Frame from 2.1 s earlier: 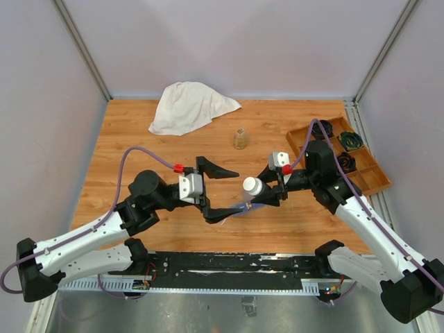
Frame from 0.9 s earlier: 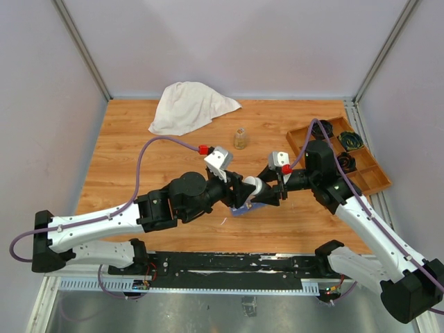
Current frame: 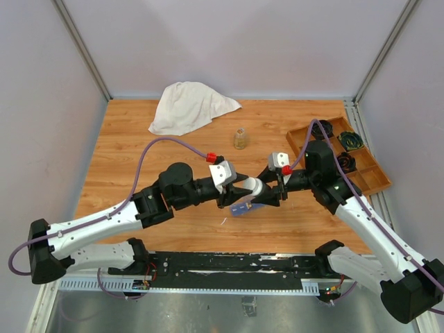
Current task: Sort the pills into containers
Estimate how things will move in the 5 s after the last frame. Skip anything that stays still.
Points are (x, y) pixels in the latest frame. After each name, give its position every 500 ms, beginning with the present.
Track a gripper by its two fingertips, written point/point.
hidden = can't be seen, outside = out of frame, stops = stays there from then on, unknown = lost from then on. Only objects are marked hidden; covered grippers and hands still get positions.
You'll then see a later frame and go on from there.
robot's left gripper: (250, 183)/(253, 192) (250, 169)/(249, 194) (229, 164)/(236, 192) (242, 173)/(262, 189) (245, 175)/(258, 185) (251, 180)/(258, 187) (256, 182)/(256, 192) (248, 175)/(247, 207) (235, 165)/(245, 185) (246, 174)/(257, 187) (252, 181)/(257, 188)

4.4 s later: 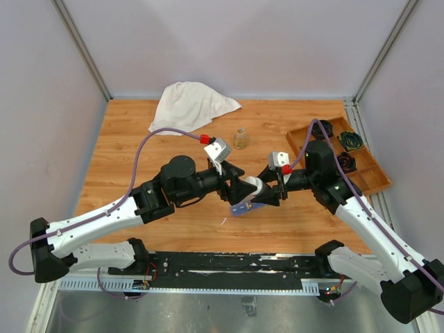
dark pill bottle with white cap: (257, 188) (257, 188) (258, 188) (258, 189) (258, 188) (259, 188) (259, 188) (246, 182) (218, 169) (182, 140) (166, 141)
robot's left gripper: (245, 172)/(257, 187) (252, 180)/(257, 186) (254, 181)/(255, 197) (244, 171)/(249, 203) (246, 175)/(259, 195) (250, 177)/(262, 192) (254, 182)/(261, 191) (251, 181)/(259, 191) (211, 163)/(220, 168) (174, 136)/(184, 134) (153, 136)/(163, 131)
robot's right gripper: (251, 199)/(250, 183) (251, 198)/(250, 183) (251, 200)/(250, 184) (251, 200)/(250, 184) (251, 200)/(250, 184) (251, 200)/(250, 184) (251, 199)/(250, 183) (252, 205)/(250, 176) (254, 196)/(257, 168) stops

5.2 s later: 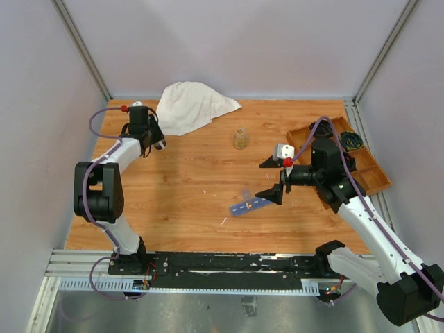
robot's left gripper: (151, 139)/(160, 134) (147, 140)/(157, 135) (145, 139)/(164, 128) (206, 157)/(222, 169) (219, 181)/(228, 186) (227, 185)/(233, 187) (232, 184)/(238, 186) (236, 184)/(242, 186) (242, 187)/(247, 189) (245, 189)/(250, 191) (250, 196)/(251, 196)
robot's right gripper: (255, 193)/(259, 166) (255, 193)/(259, 166) (256, 193)/(260, 166) (266, 211)/(259, 182) (273, 213)/(263, 193) (270, 207)/(263, 189) (271, 206)/(264, 191) (269, 205)/(263, 193) stops

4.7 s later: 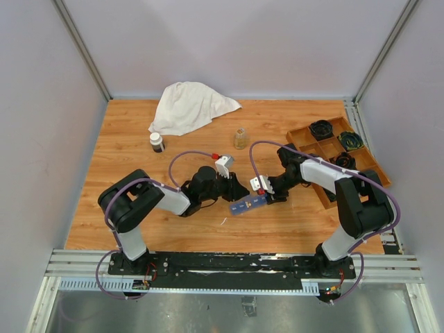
robot's left gripper: (247, 191)/(250, 192) (248, 199)/(249, 200) (250, 200)/(250, 201) (250, 200)/(250, 200) (252, 201)/(252, 201) (253, 201)/(253, 201) (244, 195)/(248, 196) (220, 171)/(235, 181) (205, 138)/(220, 153) (199, 125)/(215, 143) (194, 126)/(210, 147)
robot's right gripper: (268, 203)/(264, 194) (268, 203)/(264, 193) (268, 202)/(264, 193) (268, 202)/(264, 193) (268, 202)/(264, 193) (268, 202)/(264, 193) (269, 204)/(262, 184) (272, 192)/(269, 168) (287, 155)/(302, 129) (294, 129)/(319, 104) (298, 122)/(326, 99)

